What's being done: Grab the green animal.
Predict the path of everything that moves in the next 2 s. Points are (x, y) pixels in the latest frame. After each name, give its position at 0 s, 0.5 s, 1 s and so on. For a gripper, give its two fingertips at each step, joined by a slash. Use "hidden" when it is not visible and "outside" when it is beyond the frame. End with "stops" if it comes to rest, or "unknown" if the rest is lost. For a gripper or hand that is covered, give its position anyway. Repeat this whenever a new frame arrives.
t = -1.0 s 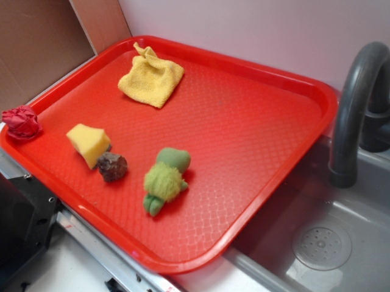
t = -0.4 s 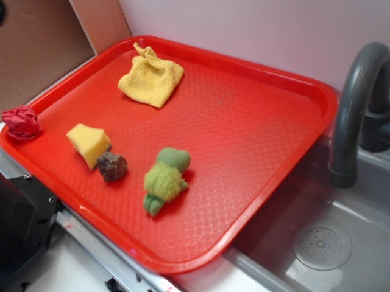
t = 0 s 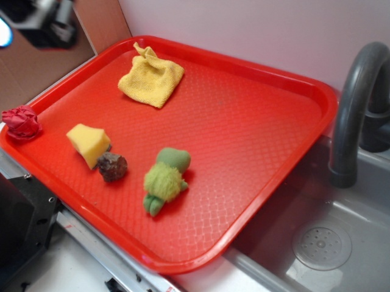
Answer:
green plush animal: (166, 179) (166, 179) (166, 179) (172, 180) (163, 167)
robot's right gripper: (19, 49)/(69, 50) (98, 111)/(151, 108) (135, 152)/(185, 153) (162, 188)/(210, 193) (172, 184)/(208, 190)

